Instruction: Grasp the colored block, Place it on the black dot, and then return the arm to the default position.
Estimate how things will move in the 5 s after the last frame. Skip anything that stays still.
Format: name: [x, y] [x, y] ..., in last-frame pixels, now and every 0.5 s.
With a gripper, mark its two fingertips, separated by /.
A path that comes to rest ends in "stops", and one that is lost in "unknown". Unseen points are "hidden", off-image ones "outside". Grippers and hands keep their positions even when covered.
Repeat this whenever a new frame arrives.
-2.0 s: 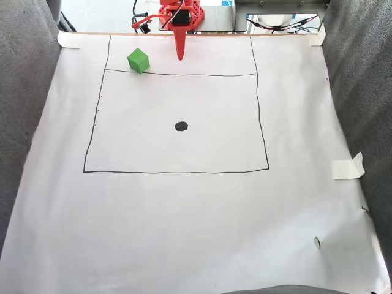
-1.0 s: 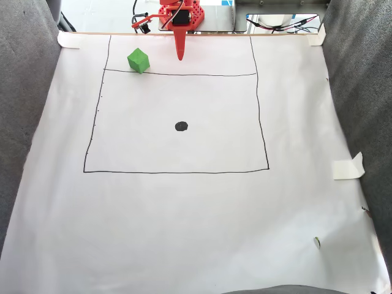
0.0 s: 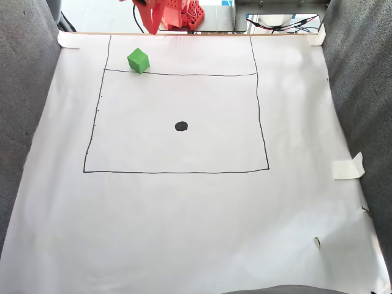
red robot gripper: [153, 34]/[155, 33] [142, 38]/[145, 38] [135, 42]/[138, 41] [133, 46]/[136, 45] [133, 48]/[135, 47] [130, 59]/[140, 48] [130, 62]/[145, 45] [130, 65]/[145, 48] [130, 68]/[146, 50] [132, 67]/[145, 51] [134, 66]/[145, 52]

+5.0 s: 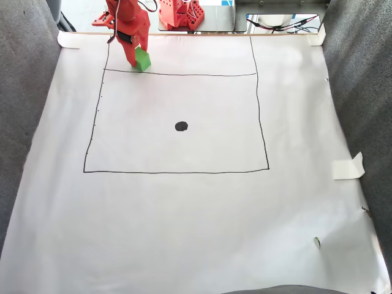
green cube: [140, 59] [146, 60] [151, 61] [167, 76] [181, 83] [176, 95] [176, 107] [175, 118] [178, 123] [182, 122] [182, 122]
red robot gripper: [134, 66]/[145, 52] [140, 66]/[149, 53] [146, 66]/[153, 54] [162, 80]/[169, 67] [176, 88]/[183, 75] [171, 99]/[179, 87] [171, 111]/[179, 98] [171, 122]/[178, 109] [174, 127]/[180, 113] [178, 126]/[184, 113] [177, 127]/[184, 110]

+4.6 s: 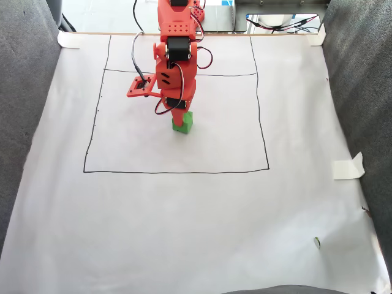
red robot gripper: [179, 126]/[185, 113] [176, 128]/[184, 109] [174, 129]/[183, 106] [174, 118]/[182, 94] [178, 87]/[183, 71] [182, 56]/[184, 48] [183, 42]/[183, 39] [181, 55]/[181, 52] [180, 61]/[180, 59] stops

